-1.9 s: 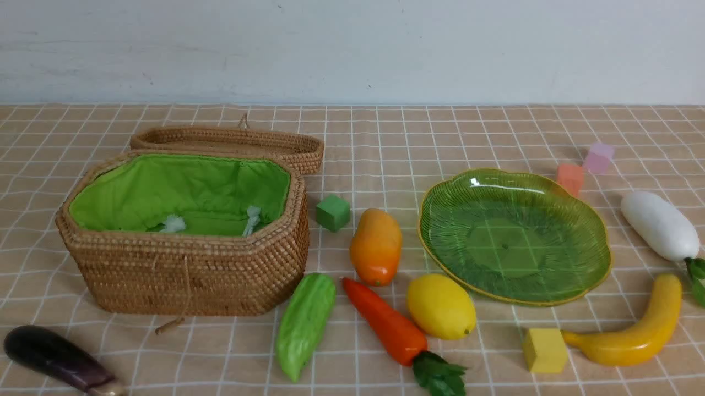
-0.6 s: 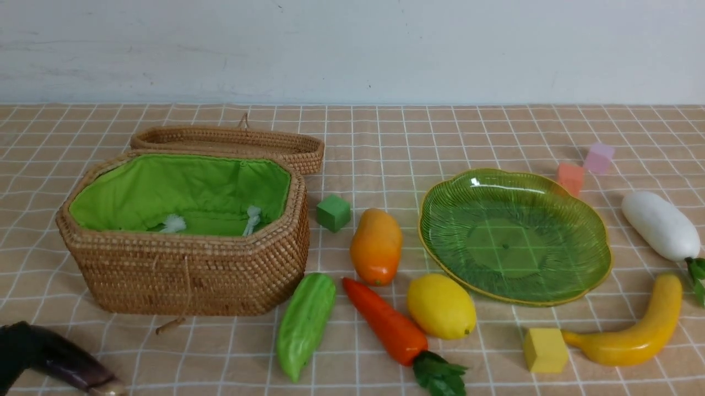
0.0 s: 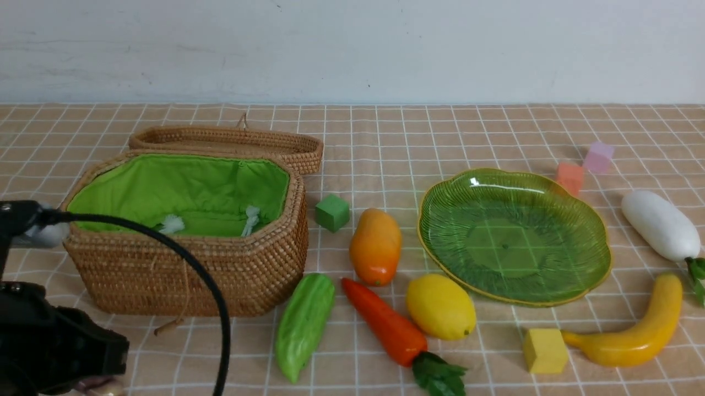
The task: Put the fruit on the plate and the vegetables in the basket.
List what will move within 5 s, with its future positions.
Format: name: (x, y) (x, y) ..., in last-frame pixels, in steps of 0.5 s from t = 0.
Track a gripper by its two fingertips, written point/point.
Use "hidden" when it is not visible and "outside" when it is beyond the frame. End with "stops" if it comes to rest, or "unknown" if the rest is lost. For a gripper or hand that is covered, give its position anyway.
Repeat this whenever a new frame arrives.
purple eggplant: (63, 361) (63, 361) (63, 361) (64, 369) (68, 276) (139, 185) (196, 233) hidden hidden hidden hidden
green bitter gourd: (305, 324) (305, 324) (305, 324) (305, 324) (305, 324) (305, 324) (305, 324) (305, 324) (313, 324) (322, 327) (239, 208)
robot's left gripper: (113, 352)/(113, 352) (157, 361)/(158, 365) (76, 334)/(72, 395) (98, 362)/outside (63, 301)/(67, 334) (157, 161)/(170, 189) (220, 149)/(253, 183) (291, 347)/(318, 359) (285, 336)/(335, 355) (290, 347)/(325, 362) (189, 205)/(212, 242)

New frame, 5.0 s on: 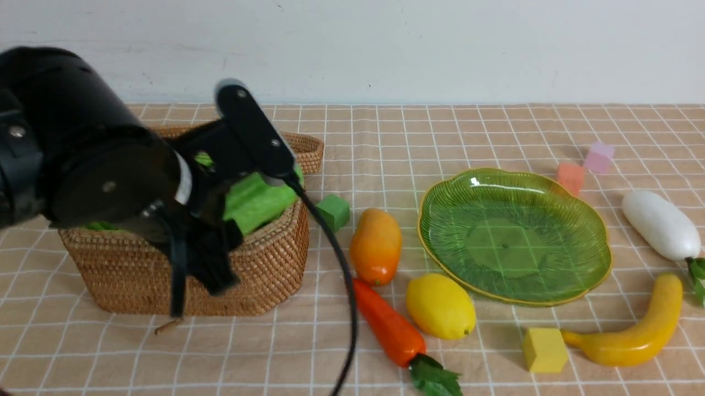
green bitter gourd: (242, 208) (189, 206) hidden hidden hidden hidden hidden hidden hidden hidden hidden
orange carrot with leaves: (400, 337) (400, 337) (400, 337) (400, 337) (400, 337) (382, 307) (297, 188) (238, 202) (207, 210) stops
orange mango: (376, 246) (376, 246) (376, 246) (376, 246) (376, 246) (376, 246) (376, 246) (376, 246) (377, 245) (381, 242) (439, 233)
robot's left gripper: (201, 213)/(225, 251) (130, 166)/(153, 219) (130, 155)/(138, 156) (100, 317)/(100, 317) (77, 350)/(77, 350) (76, 351)/(76, 351) (39, 287)/(39, 287) (36, 285)/(36, 285) (36, 286)/(37, 286) (40, 294)/(41, 295) (39, 294)/(42, 296)
robot's right gripper: outside outside (646, 323)/(659, 316) (434, 306)/(437, 304) (373, 341)/(404, 319) (374, 353)/(398, 337) (225, 145)/(251, 126) (170, 165)/(201, 118) (391, 149)/(423, 142) (355, 236)/(403, 232) (346, 224)/(386, 220)

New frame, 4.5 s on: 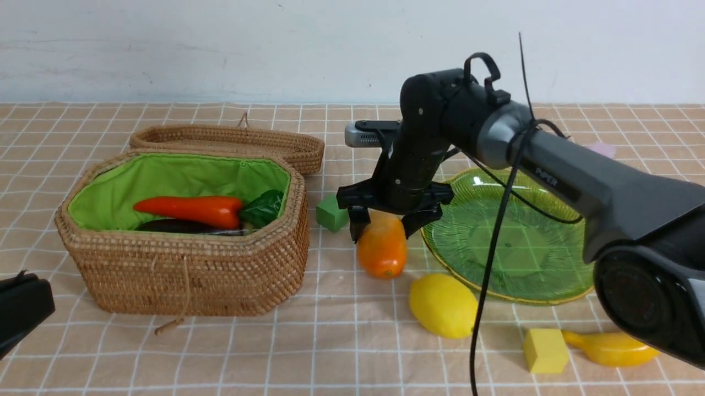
orange mango: (381, 242) (439, 233) (496, 224) (537, 221) (553, 227) (552, 226) (537, 219) (539, 219) (547, 224) (538, 223) (533, 222)
yellow lemon: (444, 305) (444, 305) (444, 305) (444, 305) (444, 305) (440, 319) (438, 312) (477, 241) (492, 221) (484, 218) (469, 213)
robot's left gripper: (40, 294)/(41, 295) (39, 294)/(42, 296) (39, 295)/(43, 297) (38, 295)/(42, 297) (40, 300)/(44, 303) (41, 303)/(46, 307) (41, 304)/(47, 308) (38, 297)/(44, 301) stops
robot's right gripper: (355, 236)/(403, 232) (346, 224)/(386, 220) (499, 190)/(542, 188) (492, 173)/(539, 172) (432, 288)/(481, 271) (404, 319)/(450, 298) (398, 335)/(439, 318) (450, 210)/(493, 204) (477, 196)/(528, 192) (669, 299)/outside (632, 328)/(672, 347)

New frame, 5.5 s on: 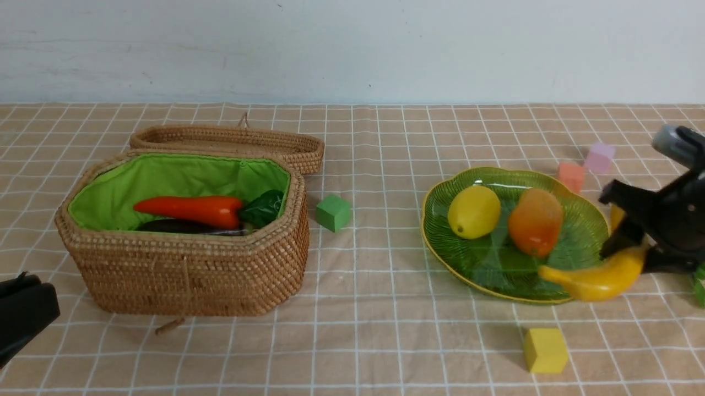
yellow banana: (606, 267) (537, 258) (523, 256) stops
white radish with leaves: (668, 234) (668, 234) (668, 234) (666, 235) (475, 162) (279, 151) (195, 217) (185, 219) stops
robot's left gripper: (40, 295)/(48, 301) (40, 295)/(48, 301) (41, 297)/(49, 303) (43, 301)/(51, 307) (9, 227)/(18, 231) (23, 253)/(32, 257) (24, 255)/(31, 259) outside outside outside outside
robot's right gripper: (605, 252)/(633, 268) (548, 210)/(598, 238) (690, 195)/outside (638, 231)/(675, 234) (560, 148)/(594, 152) (206, 140)/(236, 113) (276, 105)/(310, 84) (618, 126)/(619, 125) outside outside outside

